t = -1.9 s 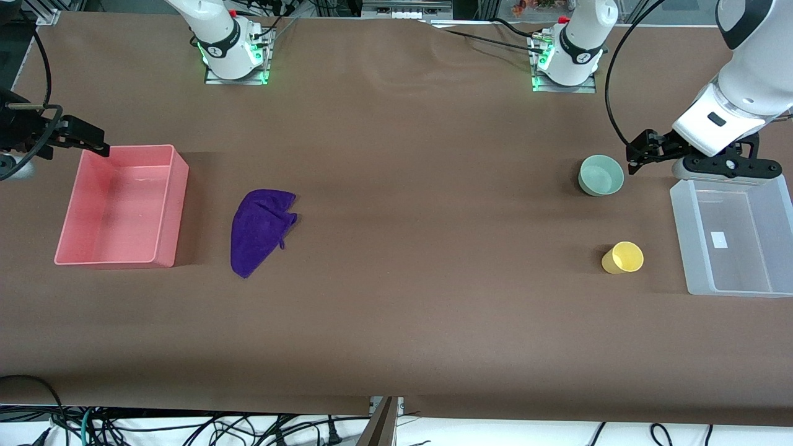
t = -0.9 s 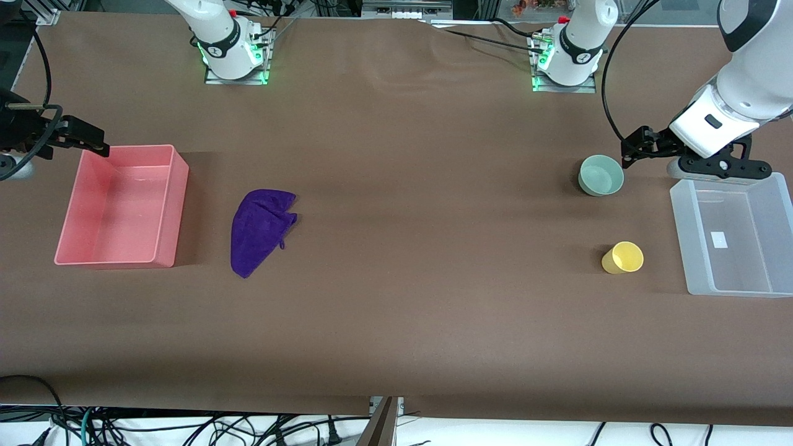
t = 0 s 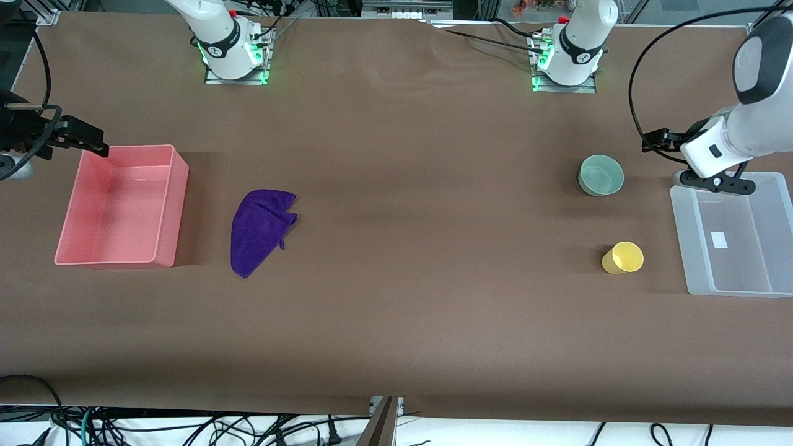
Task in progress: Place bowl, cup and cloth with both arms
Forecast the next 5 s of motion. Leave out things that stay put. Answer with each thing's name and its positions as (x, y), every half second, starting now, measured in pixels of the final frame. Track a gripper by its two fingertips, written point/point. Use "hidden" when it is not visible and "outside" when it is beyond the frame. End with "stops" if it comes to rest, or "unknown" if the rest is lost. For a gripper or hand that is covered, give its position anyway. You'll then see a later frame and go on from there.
green bowl: (601, 176) (601, 176) (601, 176) (604, 176) (641, 177) (733, 189) (738, 222) (731, 233) (730, 234) hidden hidden
purple cloth: (260, 229) (260, 229) (260, 229) (260, 229) (260, 229) (260, 229) (257, 229) (241, 232) (145, 214) (106, 204) (116, 200)
robot's left gripper: (645, 148)/(686, 155) (615, 163)/(649, 172) (608, 175)/(634, 188) (617, 183)/(622, 186) (650, 188)/(651, 188) (768, 198)/(769, 198) (754, 236)/(755, 236) (747, 230)/(770, 244) (671, 244)/(706, 249) (626, 271)/(649, 269) (629, 266)/(639, 266)
robot's right gripper: (53, 154)/(104, 152) (52, 154)/(104, 152) (65, 165)/(115, 163) (137, 212)/(179, 208) (199, 241)/(234, 239) (237, 227)/(269, 227) (246, 222)/(269, 220) (237, 229)/(241, 228) (136, 208)/(140, 206) (85, 195)/(89, 194) (114, 191)/(117, 190)

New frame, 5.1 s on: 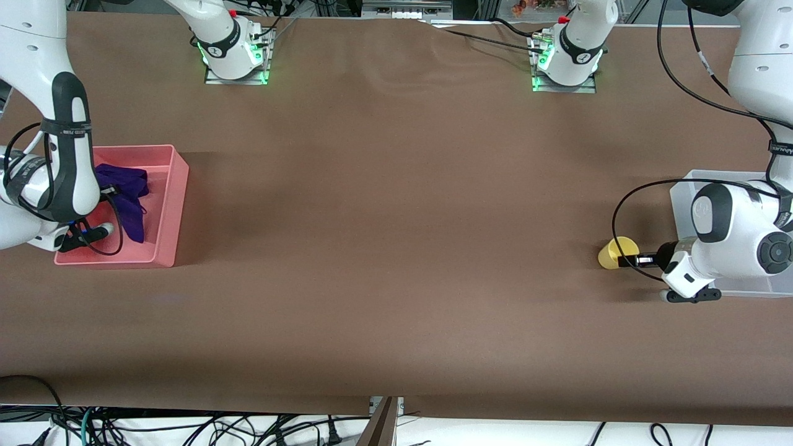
yellow cup: (618, 253) (611, 246) (603, 239) (599, 234) (602, 234) (607, 234) (666, 231) (724, 228) (741, 228) stops
purple cloth: (119, 199) (126, 202) (133, 205) stops
robot's left gripper: (627, 261)/(641, 260) (617, 248)/(647, 248) (612, 242)/(642, 242) (602, 234)/(629, 236) (606, 231)/(617, 232) (619, 233)/(620, 233) (722, 232)/(723, 232) (775, 222)/(776, 223) (751, 227)/(778, 237) (720, 211)/(765, 225) (666, 185)/(714, 197)
robot's right gripper: (113, 191)/(118, 190) (64, 217)/(95, 205) outside/(19, 198) (10, 182)/(63, 172) (31, 153)/(84, 148) (32, 150)/(84, 150) (33, 152)/(85, 151) (35, 153)/(86, 152) (35, 153)/(87, 152) (37, 155)/(89, 154) (41, 161)/(93, 159)

